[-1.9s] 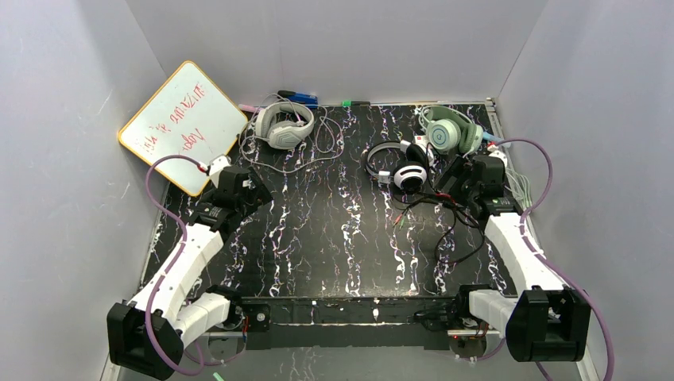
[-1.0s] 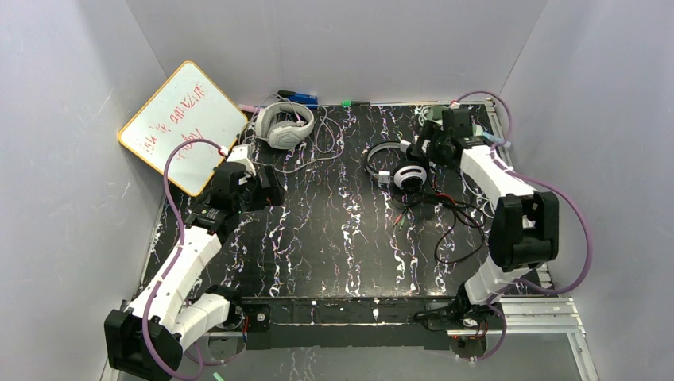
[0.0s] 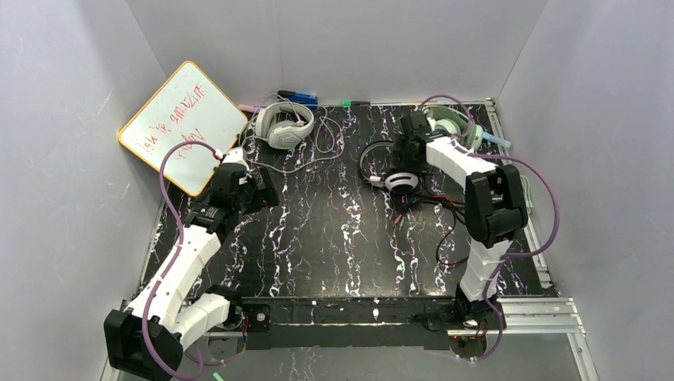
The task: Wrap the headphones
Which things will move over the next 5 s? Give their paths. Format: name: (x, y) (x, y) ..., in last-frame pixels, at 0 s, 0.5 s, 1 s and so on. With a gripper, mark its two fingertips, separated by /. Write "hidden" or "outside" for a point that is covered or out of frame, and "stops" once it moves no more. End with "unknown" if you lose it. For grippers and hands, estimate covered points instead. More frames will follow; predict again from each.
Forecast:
black and white wired headphones: (393, 166) (374, 184) (355, 202) (351, 206) (351, 206) (352, 207) (354, 211) (357, 210) (358, 208) (353, 205) (349, 202)
robot's left gripper: (247, 201)/(277, 193) (249, 205)/(279, 196) (252, 199)/(282, 193) (260, 196)/(289, 192) (261, 194)/(290, 191) (275, 205)/(303, 200) (292, 198)/(321, 194) (305, 207)/(332, 201) (310, 220)/(333, 213) (321, 216)/(323, 216) (308, 205)/(310, 204)
robot's right gripper: (397, 169)/(424, 174) (367, 194)/(394, 192) (375, 184)/(404, 183) (372, 176)/(402, 177) (331, 176)/(355, 172) (350, 195)/(379, 190) (369, 205)/(396, 204) (372, 206)/(393, 209) (374, 206)/(393, 212) (373, 206)/(392, 212) (378, 185)/(402, 189)

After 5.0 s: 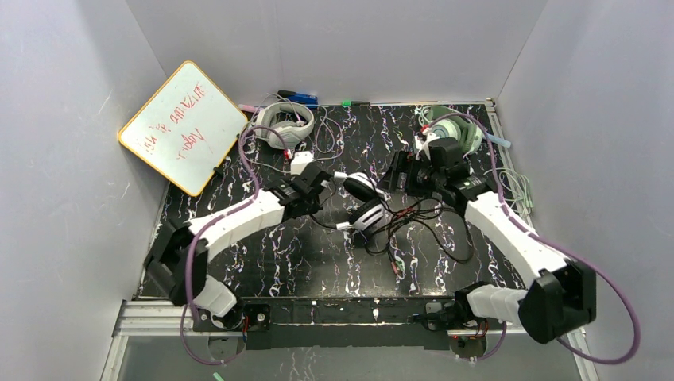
black and white wired headphones: (349, 202) (338, 174) (328, 146) (324, 145) (311, 171) (292, 181) (295, 178) (299, 175) stops
robot's left gripper: (307, 204)/(309, 203) (262, 165)/(264, 164) (276, 135)/(278, 134) (287, 149)/(288, 148) (274, 159)/(275, 160) (244, 155)/(246, 155) (239, 148)/(241, 149) (251, 152)/(253, 153) (255, 155)/(257, 155) stops
robot's right gripper: (378, 184)/(403, 188) (388, 180)/(411, 181) (371, 189)/(387, 184) (375, 179)/(388, 163) (377, 167)/(390, 151) (353, 169)/(368, 164) (344, 177)/(359, 174) (326, 177)/(341, 176) (319, 169)/(334, 171) (325, 167)/(337, 169) (330, 166)/(346, 169)

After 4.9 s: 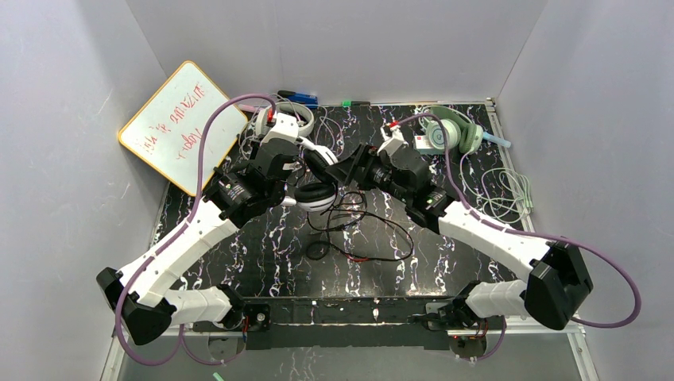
black and white wired headphones: (303, 175) (302, 177) (302, 177) (299, 174) (261, 145) (227, 111) (273, 110) (314, 127) (303, 143) (271, 145) (276, 143)
robot's left gripper: (257, 156)/(259, 157) (257, 157)/(259, 157) (257, 158)/(259, 158) (252, 156)/(254, 157) (221, 151)/(223, 151) (149, 122)/(151, 121) (220, 109)/(223, 108) (276, 144)/(277, 143) (274, 166)/(276, 165) (235, 170)/(237, 169) (240, 164)/(242, 162)
robot's right gripper: (328, 166)/(345, 169) (337, 165)/(346, 167) (337, 169)/(337, 169) (369, 169)/(369, 169) (449, 156)/(449, 156) (549, 60)/(549, 60) (403, 147)/(425, 149) (374, 178)/(391, 177) (373, 179)/(391, 179) (374, 178)/(393, 177) (378, 183)/(398, 185)

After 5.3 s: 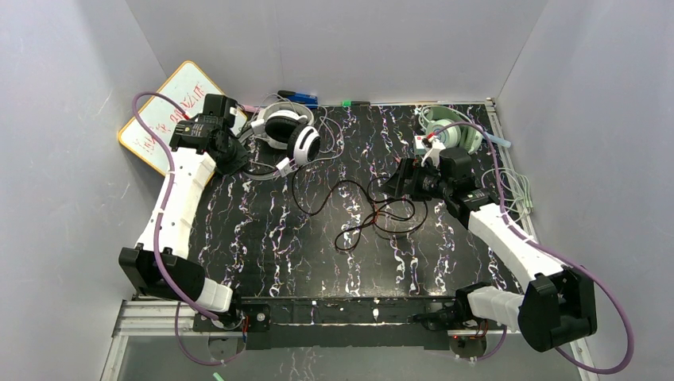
black and white wired headphones: (279, 142) (278, 105) (286, 92) (294, 78) (298, 72) (300, 72) (327, 94) (362, 123) (350, 108) (328, 100) (326, 109)
robot's left gripper: (242, 169)/(244, 168) (241, 132)/(242, 131) (250, 113)/(252, 111) (265, 116)/(266, 114) (275, 116)/(276, 114) (281, 116)/(281, 114) (301, 121)/(301, 120) (348, 146)/(349, 145) (346, 134)/(347, 133) (277, 121)/(279, 120) (265, 119)/(267, 118)
robot's right gripper: (380, 187)/(401, 189) (379, 186)/(401, 185) (356, 183)/(373, 174) (341, 175)/(352, 161) (323, 178)/(323, 178) (303, 219)/(303, 219) (318, 204)/(318, 204) (314, 193)/(314, 193) (305, 218)/(305, 218) (306, 234)/(306, 234) (326, 230)/(326, 230)

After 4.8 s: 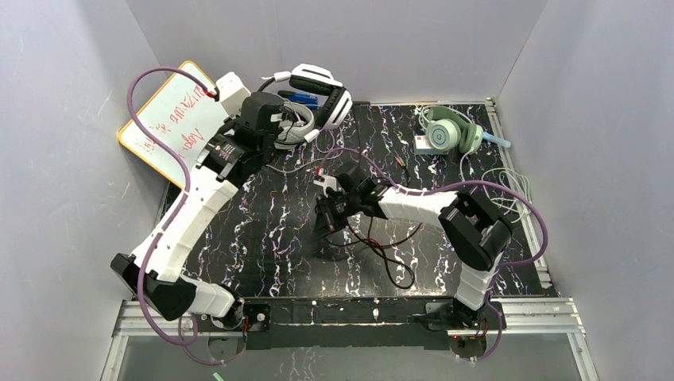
black and white wired headphones: (307, 102) (363, 122) (364, 173) (357, 221) (344, 199) (335, 176) (334, 162) (334, 179) (332, 176) (329, 155) (324, 136)
robot's left gripper: (261, 122)/(262, 121) (322, 129)/(324, 128) (352, 182)/(354, 183) (318, 189)/(320, 190) (301, 173)/(302, 173) (280, 164)/(281, 164) (292, 163)/(294, 163) (293, 175)/(294, 176) (291, 175)/(293, 175) (290, 163)/(292, 163) (285, 143)/(286, 143)
robot's right gripper: (312, 237)/(312, 237) (351, 200)/(351, 200) (354, 153)/(354, 153) (367, 149)/(367, 149) (369, 147)/(369, 147) (368, 169)/(368, 169) (352, 185)/(352, 185) (351, 127)/(351, 127) (329, 158)/(329, 158) (322, 186)/(322, 186) (336, 215)/(336, 215)

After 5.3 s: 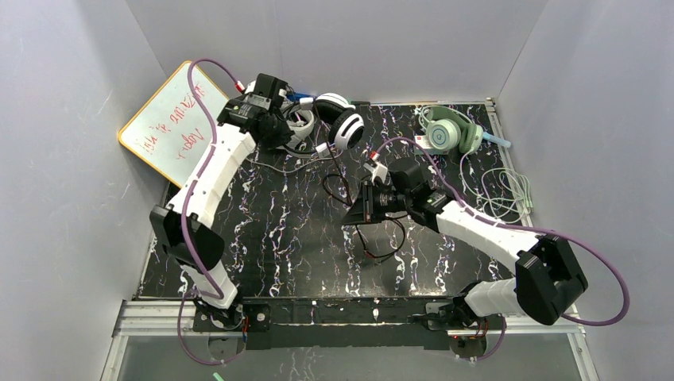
black and white wired headphones: (321, 125) (326, 141) (332, 157) (325, 178) (315, 202) (313, 195) (317, 174) (312, 155) (311, 136) (317, 122) (321, 119)
robot's left gripper: (283, 142)/(285, 141) (289, 138)/(291, 137) (299, 160)/(300, 159) (291, 184)/(293, 185) (286, 175)/(287, 176) (281, 162)/(283, 163) (276, 162)/(278, 163) (265, 160)/(267, 159) (271, 153)/(273, 152) (284, 142)/(286, 141) (287, 144)/(289, 143)
robot's right gripper: (341, 221)/(343, 221) (343, 208)/(346, 207) (354, 192)/(354, 192) (359, 170)/(359, 170) (357, 167)/(357, 167) (349, 173)/(349, 174) (324, 186)/(325, 187) (322, 211)/(324, 211) (329, 226)/(332, 226) (331, 221)/(335, 221) (329, 219)/(340, 213)

